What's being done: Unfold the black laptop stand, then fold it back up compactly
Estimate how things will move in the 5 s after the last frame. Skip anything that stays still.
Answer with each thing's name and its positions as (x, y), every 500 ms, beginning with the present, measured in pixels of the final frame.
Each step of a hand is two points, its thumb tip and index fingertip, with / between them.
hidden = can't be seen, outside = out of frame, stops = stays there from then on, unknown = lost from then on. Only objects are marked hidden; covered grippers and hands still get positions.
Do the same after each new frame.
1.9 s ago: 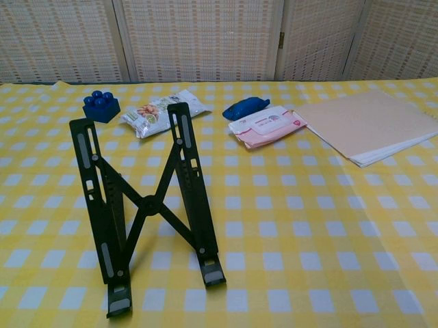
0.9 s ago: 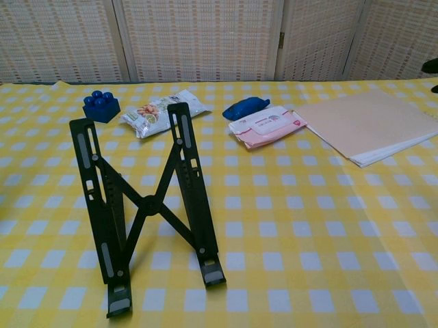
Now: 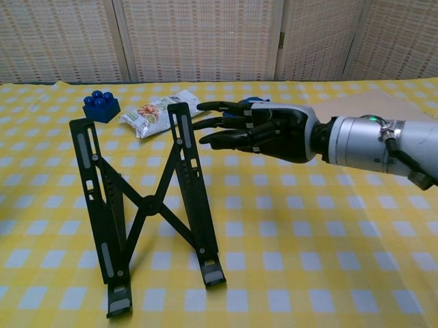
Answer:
black folding laptop stand: (149, 204) (149, 204) (149, 211) (144, 225) (135, 231) (135, 231) (136, 235) (137, 240) (137, 242) (137, 242) (138, 231)
left robot hand: outside outside (3, 185)/(47, 128) (3, 206)/(55, 148) (0, 200)/(41, 142) (0, 190)/(35, 131) (0, 188)/(33, 128) (0, 186)/(32, 126) (0, 181)/(31, 120) (0, 174)/(26, 113) (0, 172)/(29, 111)
right robot hand: (200, 141)/(197, 107) (174, 131)/(163, 100) (204, 141)/(166, 94) (234, 181)/(173, 116) (220, 194)/(168, 135) (204, 195)/(162, 149) (205, 195)/(169, 168) (216, 203)/(177, 175) (225, 229)/(175, 172) (196, 238)/(157, 191) (177, 208)/(178, 200)

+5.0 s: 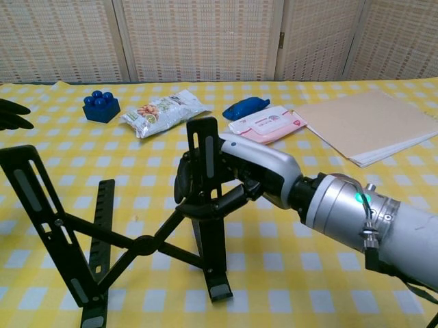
black folding laptop stand: (138, 231) (174, 183) (177, 183) (176, 184) (179, 191) (192, 191) (192, 191) (192, 191) (192, 191) (191, 190) (187, 187)
left robot hand: (0, 172)/(29, 111) (1, 172)/(41, 112) (5, 175)/(49, 112) (47, 205)/(84, 159) (90, 226)/(114, 193) (114, 230)/(129, 197) (123, 228)/(135, 195) (129, 225)/(140, 195) (132, 223)/(142, 194) (129, 222)/(139, 192) (124, 217)/(135, 188)
right robot hand: (177, 208)/(178, 200) (201, 163)/(206, 157) (203, 154)/(207, 150) (207, 152)/(199, 126) (211, 150)/(195, 109) (220, 147)/(204, 106) (223, 147)/(207, 107) (226, 147)/(210, 107) stops

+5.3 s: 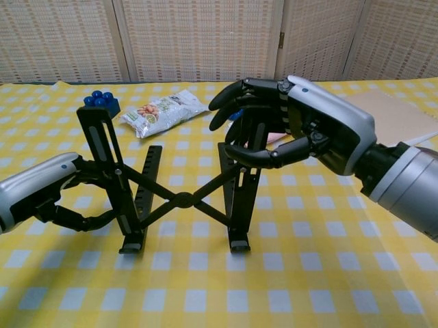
black folding laptop stand: (181, 184) (177, 187) (179, 182) (186, 182) (187, 194) stops
left robot hand: (116, 212)/(129, 182) (109, 204)/(136, 176) (66, 163)/(94, 135) (38, 128)/(66, 102) (66, 136)/(91, 109) (110, 168)/(144, 115) (129, 175)/(156, 122) (136, 180)/(162, 127) (138, 181)/(162, 129) (142, 182)/(165, 133) (149, 186)/(170, 137)
right robot hand: (225, 149)/(209, 108) (211, 143)/(204, 62) (218, 122)/(218, 51) (231, 103)/(231, 31) (260, 135)/(225, 50) (275, 180)/(220, 111) (270, 197)/(216, 133) (259, 204)/(207, 145) (246, 211)/(194, 154) (238, 210)/(180, 158) (225, 214)/(163, 161)

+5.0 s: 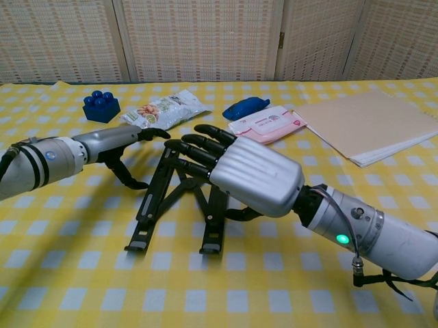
left robot hand: (149, 186)/(170, 137) (152, 182)/(171, 132) (123, 164)/(145, 107) (92, 145)/(112, 85) (86, 145)/(103, 86) (82, 144)/(98, 85) (79, 144)/(95, 85) stops
right robot hand: (225, 214)/(163, 161) (218, 214)/(154, 162) (223, 217)/(159, 161) (226, 226)/(153, 184) (219, 214)/(146, 188) (218, 219)/(142, 194) (213, 218)/(137, 194) (204, 213)/(127, 186) (203, 211)/(128, 182) (205, 214)/(134, 186) (205, 217)/(141, 192)

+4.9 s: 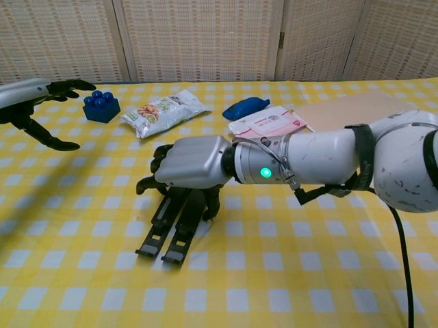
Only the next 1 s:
left robot hand: (79, 147)/(95, 87) (77, 143)/(92, 83) (29, 128)/(41, 63)
right robot hand: (205, 219)/(138, 192) (203, 213)/(150, 191) (269, 151)/(216, 90)

